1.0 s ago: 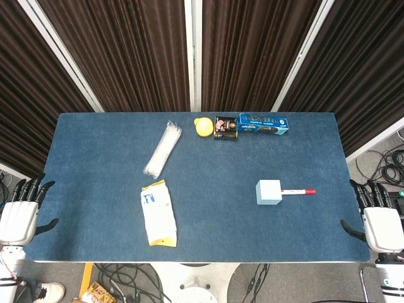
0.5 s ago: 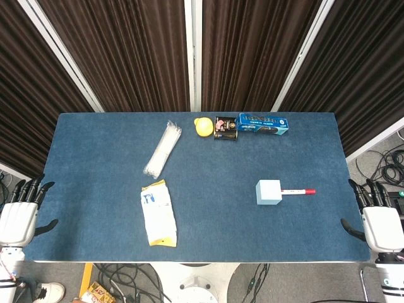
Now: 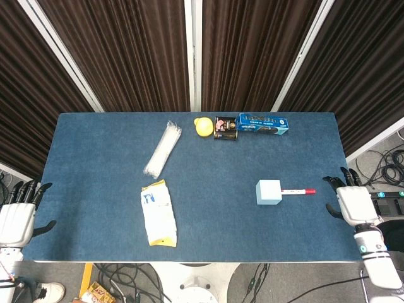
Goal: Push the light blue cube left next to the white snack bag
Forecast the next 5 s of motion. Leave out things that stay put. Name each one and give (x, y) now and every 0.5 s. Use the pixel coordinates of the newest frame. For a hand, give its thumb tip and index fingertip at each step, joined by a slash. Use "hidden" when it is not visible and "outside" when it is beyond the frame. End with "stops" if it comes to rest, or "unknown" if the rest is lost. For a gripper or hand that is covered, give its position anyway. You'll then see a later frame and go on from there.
light blue cube: (269, 192) (269, 192) (269, 192) (269, 192) (262, 193) (240, 196) (216, 201) (207, 203) (181, 207) stops
white marker with red cap: (298, 192) (298, 192) (298, 192) (298, 191) (290, 190) (267, 192) (243, 194) (235, 198) (209, 202) (235, 194) (259, 195)
left robot hand: (56, 222)/(52, 184) (55, 222)/(50, 184) (53, 222)/(48, 184) (50, 223)/(45, 186) (51, 223)/(46, 185) (50, 224)/(44, 186) (48, 225)/(43, 187) (49, 224)/(44, 187) (47, 225)/(40, 188) (48, 224)/(42, 187) (50, 223)/(44, 186)
right robot hand: (326, 205)/(323, 178) (301, 196)/(297, 178) (297, 196)/(294, 181) (296, 194)/(293, 181) (293, 193)/(289, 180) (269, 195)/(264, 182) (246, 196)/(239, 184) (238, 200)/(231, 187) (213, 204)/(205, 191) (240, 196)/(232, 184) (270, 200)/(259, 174)

